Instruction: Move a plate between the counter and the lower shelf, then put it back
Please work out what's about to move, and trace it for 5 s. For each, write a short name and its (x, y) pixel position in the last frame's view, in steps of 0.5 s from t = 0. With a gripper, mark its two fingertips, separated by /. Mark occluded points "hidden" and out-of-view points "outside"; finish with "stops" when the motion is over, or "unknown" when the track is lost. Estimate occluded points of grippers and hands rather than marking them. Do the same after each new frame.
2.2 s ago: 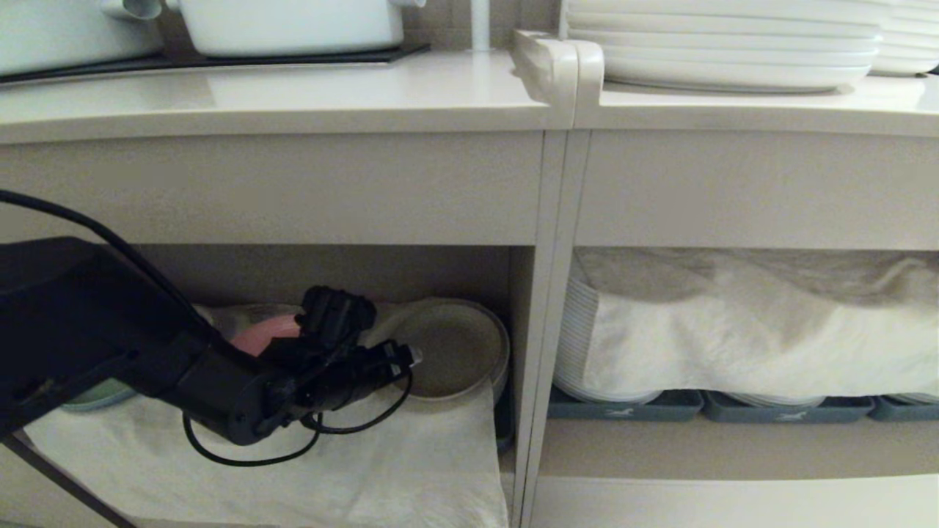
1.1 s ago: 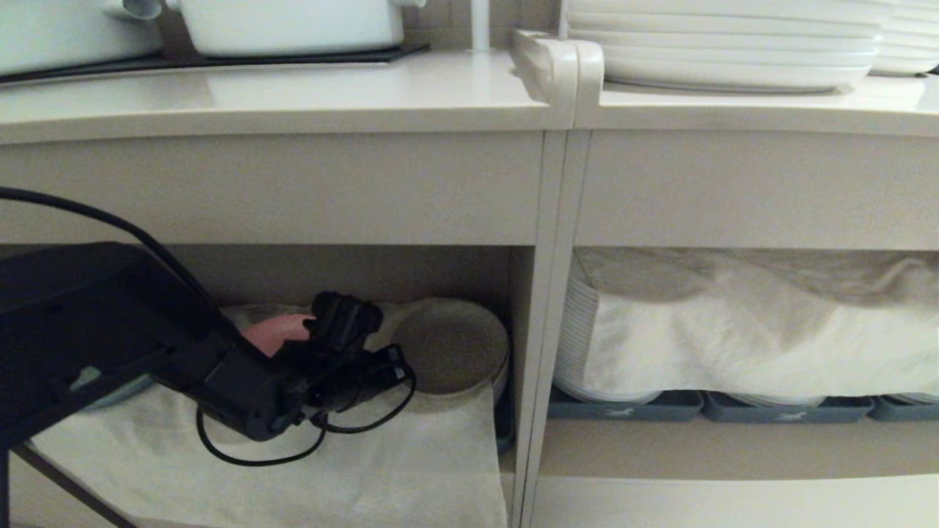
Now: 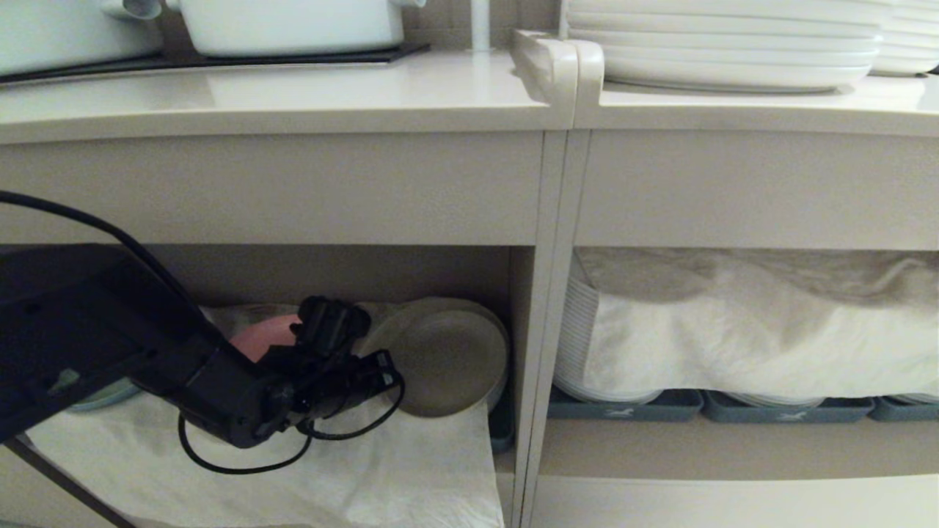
cream plate: (445, 364) (435, 377) (424, 394) (409, 414) (393, 434) (378, 452) (359, 481) (347, 505) (335, 527) stops
robot's left gripper: (384, 380)/(386, 379) (371, 391)/(373, 390) (360, 400)/(362, 399) (343, 414)/(345, 413) (318, 440)/(320, 439) (298, 455)/(300, 454) (275, 486)/(277, 485) (258, 518)/(260, 517) outside outside outside

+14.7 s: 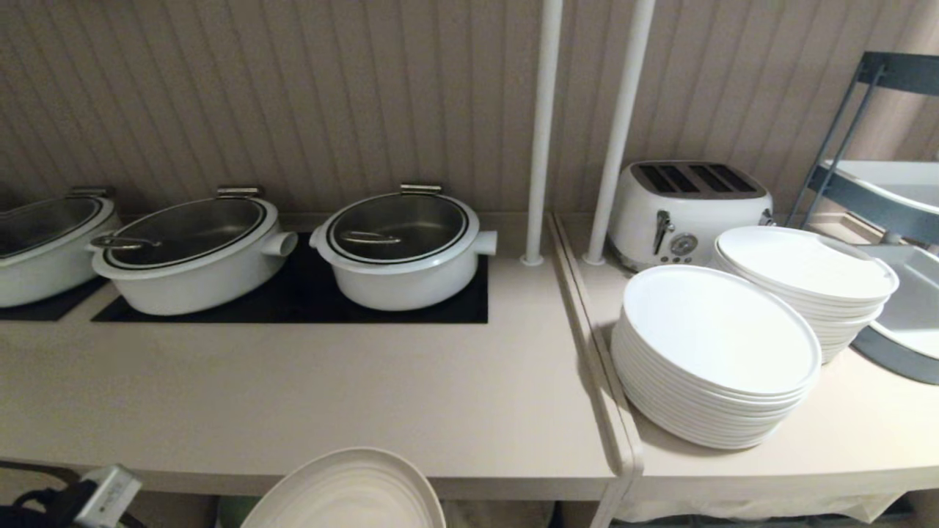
cream plate: (333, 527) (333, 527) (333, 527) (334, 527) (342, 521) (351, 514) (361, 502) (382, 465) (403, 427) (412, 418) (420, 409)
robot's left gripper: outside outside outside outside outside outside (263, 507)/(266, 506) (299, 469)/(301, 468) (328, 423)/(330, 422) (348, 413)/(349, 412) (360, 401)/(362, 401)

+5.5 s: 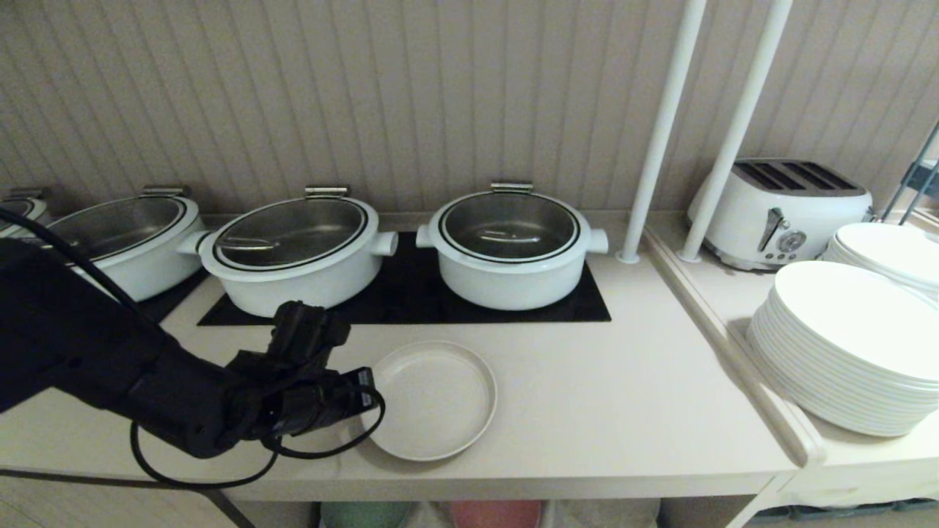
robot's left gripper: (364, 399)/(365, 398) (345, 403)/(381, 389) (315, 421)/(372, 400) (280, 446)/(348, 419) (264, 457)/(336, 429) (259, 456)/(319, 435) (274, 430)/(276, 430) (251, 416)/(253, 416) (192, 429)/(194, 429) (96, 499)/(99, 500) outside

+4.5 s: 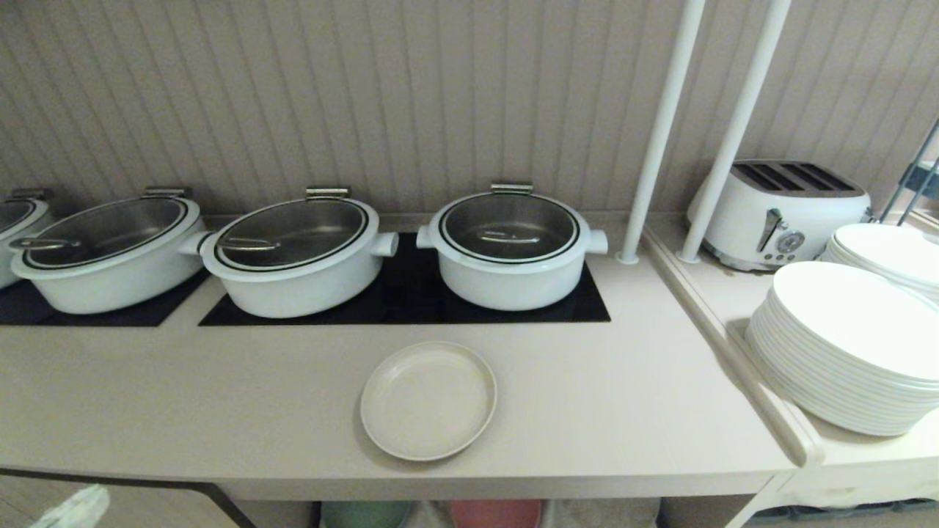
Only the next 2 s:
robot's left gripper: (102, 495)/(105, 495) outside outside stops

